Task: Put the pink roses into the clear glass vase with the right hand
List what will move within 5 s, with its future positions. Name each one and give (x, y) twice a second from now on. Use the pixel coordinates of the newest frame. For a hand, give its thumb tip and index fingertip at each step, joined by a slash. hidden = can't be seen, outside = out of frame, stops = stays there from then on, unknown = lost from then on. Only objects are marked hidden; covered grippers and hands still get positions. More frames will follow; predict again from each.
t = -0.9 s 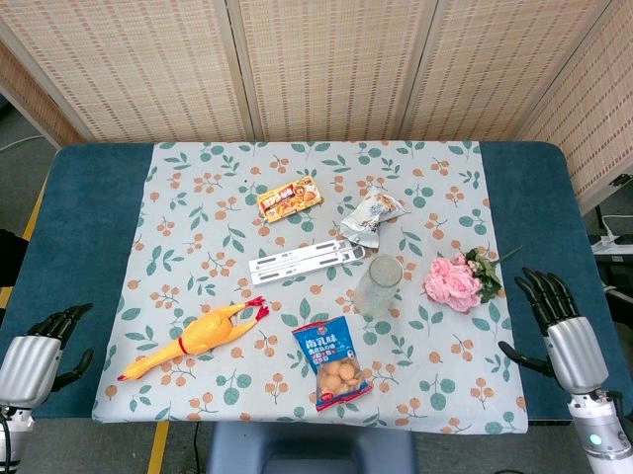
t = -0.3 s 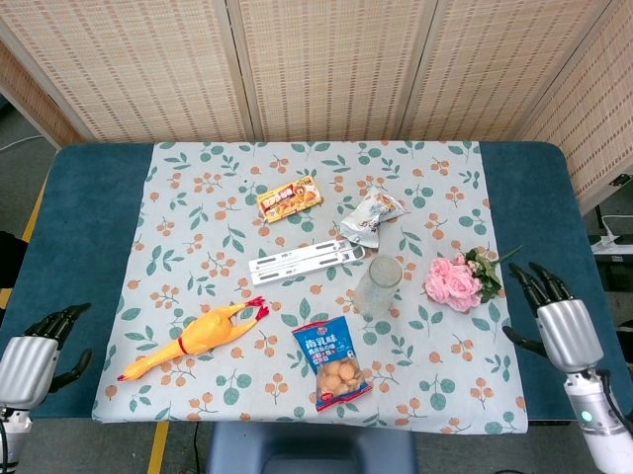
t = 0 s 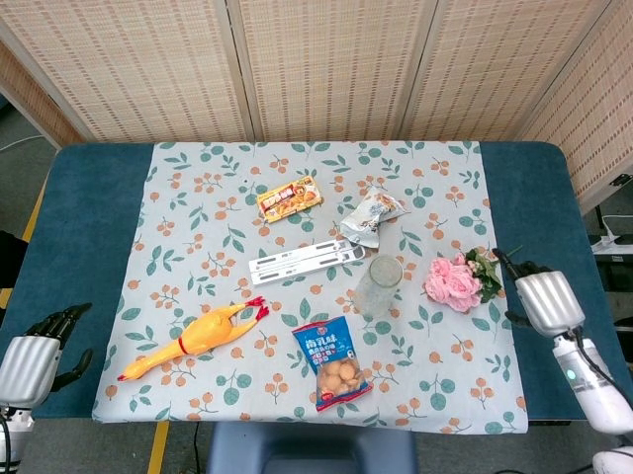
pink rose bouquet: (464, 279) (464, 279) (464, 279) (465, 281) (470, 287) (478, 292) (484, 299) (474, 299) (456, 275) (450, 268) (443, 270)
right robot hand: (506, 314)/(494, 250) (481, 291)/(458, 238) (479, 291)/(459, 244) (479, 288)/(460, 252) (482, 290)/(468, 265) (492, 292)/(478, 267) (490, 301)/(477, 267) (469, 308)/(454, 270) (456, 306)/(444, 268) (449, 305)/(440, 266) (441, 306)/(437, 265)

